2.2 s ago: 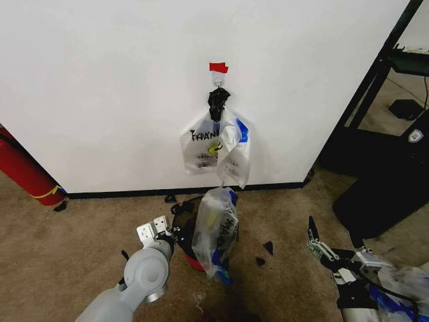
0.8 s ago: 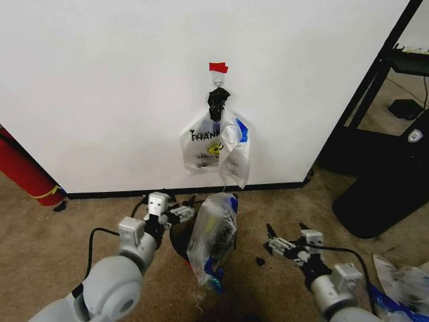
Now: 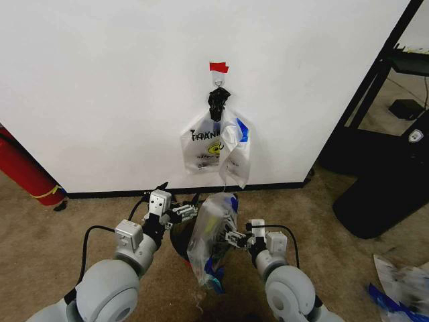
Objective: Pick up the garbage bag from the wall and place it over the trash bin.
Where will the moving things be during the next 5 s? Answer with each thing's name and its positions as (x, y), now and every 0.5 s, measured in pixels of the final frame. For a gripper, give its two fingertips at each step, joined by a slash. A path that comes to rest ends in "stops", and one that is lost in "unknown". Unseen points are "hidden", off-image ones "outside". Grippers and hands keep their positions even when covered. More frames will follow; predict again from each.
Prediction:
translucent garbage bag with blue handles: (213, 240) (213, 240) (213, 240) (214, 241) (215, 242) (216, 239) (222, 230) (227, 226) (229, 225) (232, 225) (233, 224)
black trash bin with red base: (203, 233) (203, 233) (203, 234) (203, 236) (203, 238) (204, 234) (209, 227) (214, 224) (217, 225) (219, 226) (221, 226)
robot's left gripper: (168, 184)/(197, 192) (167, 183)/(196, 191) (168, 185)/(197, 193) (170, 187)/(199, 195) (171, 189)/(199, 197) (171, 191)/(200, 198) (177, 182)/(207, 191) (217, 182)/(244, 197) (225, 191)/(244, 200) (228, 193)/(243, 201) (235, 196)/(236, 197)
robot's right gripper: (253, 226)/(228, 226) (243, 227)/(219, 226) (243, 234)/(219, 231) (238, 237)/(221, 233) (229, 238)/(226, 237) (231, 236)/(231, 236) (237, 220)/(236, 220) (244, 218)/(244, 218) (248, 219)/(248, 219) stops

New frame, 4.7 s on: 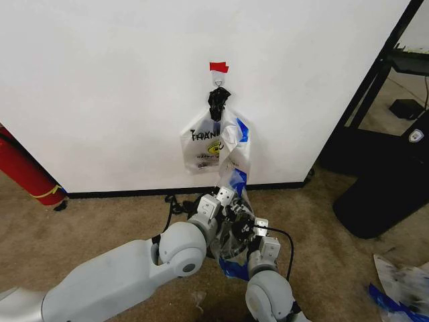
translucent garbage bag with blue handles: (233, 225) (234, 223) (235, 222) (232, 219) (230, 217) (232, 213) (237, 209) stops
black trash bin with red base: (221, 226) (222, 226) (223, 226) (225, 223) (227, 220) (232, 216) (237, 213) stops
robot's left gripper: (231, 193)/(241, 199) (236, 197)/(236, 197) (219, 183)/(219, 183) (197, 181)/(198, 181) (178, 182)/(178, 182) (173, 185)/(176, 185) (201, 210)/(220, 214) (218, 230)/(230, 233) (229, 240)/(229, 240) (223, 234)/(223, 234) (223, 233)/(234, 235)
robot's right gripper: (249, 217)/(249, 217) (249, 217)/(249, 217) (251, 220)/(251, 220) (251, 219)/(251, 219) (253, 214)/(253, 214) (258, 212)/(258, 212) (266, 210)/(266, 210) stops

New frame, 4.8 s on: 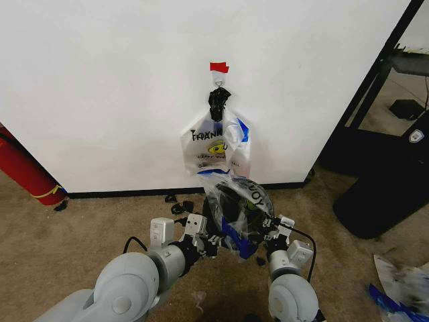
black trash bin with red base: (238, 213) (238, 213) (237, 213) (238, 213) (247, 208) (247, 208) (248, 211) (249, 213) (249, 215) (248, 214) (246, 212)
robot's left gripper: (219, 231)/(224, 232) (222, 236)/(243, 241) (224, 239)/(233, 241) (225, 241)/(225, 241) (206, 229)/(206, 229) (199, 232)/(199, 232) (196, 232)/(197, 232) (182, 217)/(197, 218) (215, 213)/(230, 217) (241, 221)/(241, 221) (255, 209)/(255, 209)
robot's right gripper: (267, 211)/(267, 211) (267, 213)/(266, 213) (266, 212)/(266, 212) (266, 211)/(266, 211) (274, 209)/(274, 209) (272, 212)/(272, 212) (269, 215)/(268, 214) (275, 217)/(275, 217) (278, 216)/(277, 216) (277, 214)/(277, 214) (277, 210)/(277, 210)

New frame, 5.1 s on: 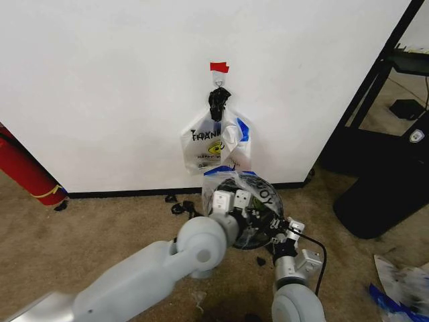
translucent garbage bag with blue handles: (242, 209) (240, 209) (235, 210) stops
black trash bin with red base: (245, 211) (243, 211) (239, 213) stops
robot's left gripper: (257, 209)/(257, 209) (253, 206)/(253, 206) (246, 203)/(246, 203) (240, 207)/(240, 207) (237, 207)/(237, 207) (245, 198)/(246, 198) (247, 203)/(247, 203) (243, 204)/(243, 204) (244, 207)/(244, 207) (250, 197)/(250, 197) (246, 198)/(246, 198)
robot's right gripper: (276, 209)/(276, 209) (273, 208)/(273, 208) (267, 212)/(267, 212) stops

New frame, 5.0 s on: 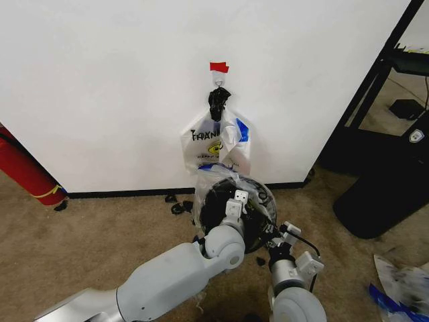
translucent garbage bag with blue handles: (234, 210) (244, 207) (253, 203) (256, 201) (257, 199) (257, 198) (253, 200) (252, 203) (249, 211) (236, 222) (225, 229)
black trash bin with red base: (238, 215) (248, 211) (256, 207) (259, 205) (260, 203) (259, 203) (255, 204) (254, 206) (252, 214) (241, 223) (231, 229)
robot's left gripper: (246, 198)/(246, 198) (247, 202)/(248, 202) (219, 182)/(233, 183) (206, 213)/(223, 206) (213, 221)/(228, 218) (215, 216)/(218, 215) (213, 216)/(213, 216) (207, 218)/(216, 217) (196, 210)/(219, 212) (196, 182)/(218, 181) (193, 182)/(210, 179)
robot's right gripper: (267, 215)/(267, 215) (271, 215)/(271, 215) (281, 217)/(281, 216) (285, 217)/(285, 217) (286, 215)/(285, 215) (285, 215)/(285, 215) (282, 216)/(282, 216) (280, 217)/(280, 217) (278, 222)/(278, 222) (265, 230)/(265, 230) (257, 228)/(257, 228)

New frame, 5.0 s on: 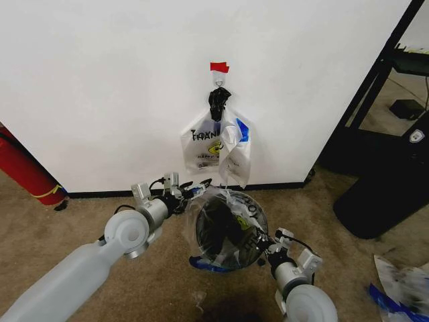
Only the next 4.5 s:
translucent garbage bag with blue handles: (225, 229) (225, 228) (226, 228) (227, 230) (226, 231) (215, 232) (208, 231) (205, 229) stops
black trash bin with red base: (231, 229) (229, 227) (231, 227) (231, 228) (230, 229) (219, 230) (211, 230) (208, 229) stops
robot's left gripper: (193, 182)/(210, 179) (188, 191)/(204, 191) (185, 192)/(201, 191) (167, 175)/(189, 176) (129, 179)/(157, 178) (101, 196)/(133, 192) (109, 196)/(140, 192) (112, 198)/(143, 194) (121, 200)/(151, 196) (111, 201)/(143, 197)
robot's right gripper: (257, 228)/(257, 228) (256, 225)/(255, 225) (257, 226)/(257, 226) (260, 229)/(260, 229) (256, 230)/(256, 230) (242, 227)/(242, 226) (245, 231)/(235, 227) (245, 231)/(227, 223) (283, 208)/(258, 206) (341, 215)/(303, 211)

